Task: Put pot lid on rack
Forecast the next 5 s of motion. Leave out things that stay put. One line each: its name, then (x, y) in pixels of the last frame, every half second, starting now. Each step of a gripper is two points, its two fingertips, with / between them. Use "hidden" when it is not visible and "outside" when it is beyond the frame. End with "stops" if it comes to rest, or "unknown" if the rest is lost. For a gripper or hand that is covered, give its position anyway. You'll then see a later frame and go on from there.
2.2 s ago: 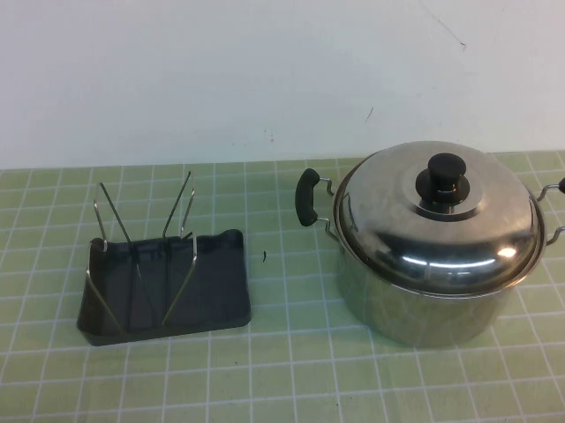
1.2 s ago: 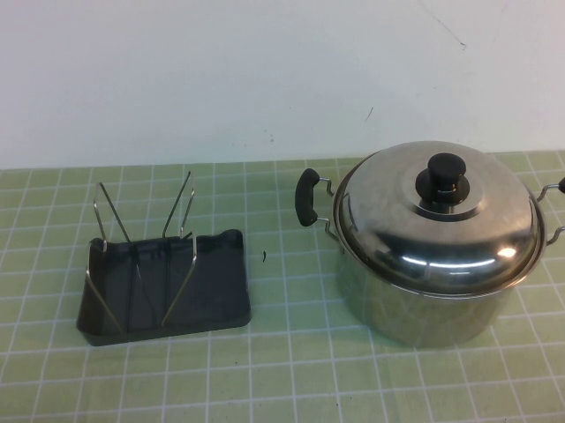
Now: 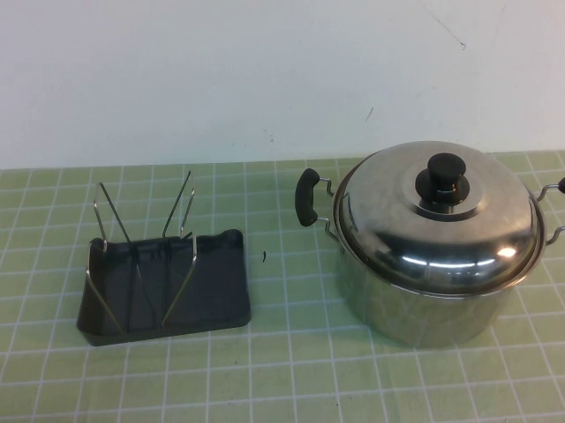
steel pot lid with black knob: (439, 216) (439, 216) (439, 216) (439, 216) (439, 204) (447, 182) (475, 150) (460, 178) (448, 168) (447, 163) (415, 152)
robot's left gripper: outside outside outside outside outside outside outside outside (191, 277)/(204, 274) (333, 228)/(356, 211) (369, 148)/(383, 139)
robot's right gripper: outside outside (555, 152)/(560, 151) (436, 160)/(482, 141) (416, 170)/(453, 157) (437, 111)/(469, 99) (471, 83)/(507, 58) (446, 110)/(478, 86) (437, 95)/(469, 69) (436, 90)/(467, 63) (434, 95)/(465, 68)

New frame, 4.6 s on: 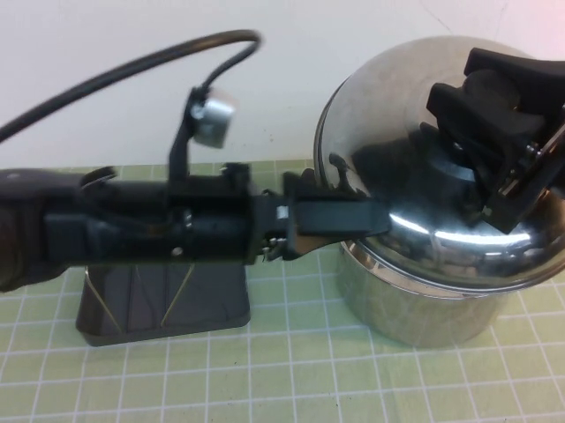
steel pot lid with black knob: (448, 163) (407, 149) (374, 180) (210, 85) (149, 145) (164, 165) (170, 187) (150, 211) (133, 223) (139, 221) (139, 221)
robot's left gripper: (352, 220)/(376, 204) (370, 146)/(385, 137) (389, 135)/(390, 135) (247, 22)/(247, 21) (187, 79)/(188, 78) (213, 122)/(214, 122) (217, 138)/(218, 137) (204, 150)/(229, 138) (85, 129)/(86, 129) outside outside
robot's right gripper: (436, 91)/(467, 64) (433, 96)/(464, 72) (405, 121)/(449, 81) (467, 80)/(526, 26) (470, 87)/(526, 38) (472, 94)/(528, 48) (475, 100)/(531, 55) (496, 103)/(551, 63) outside outside outside

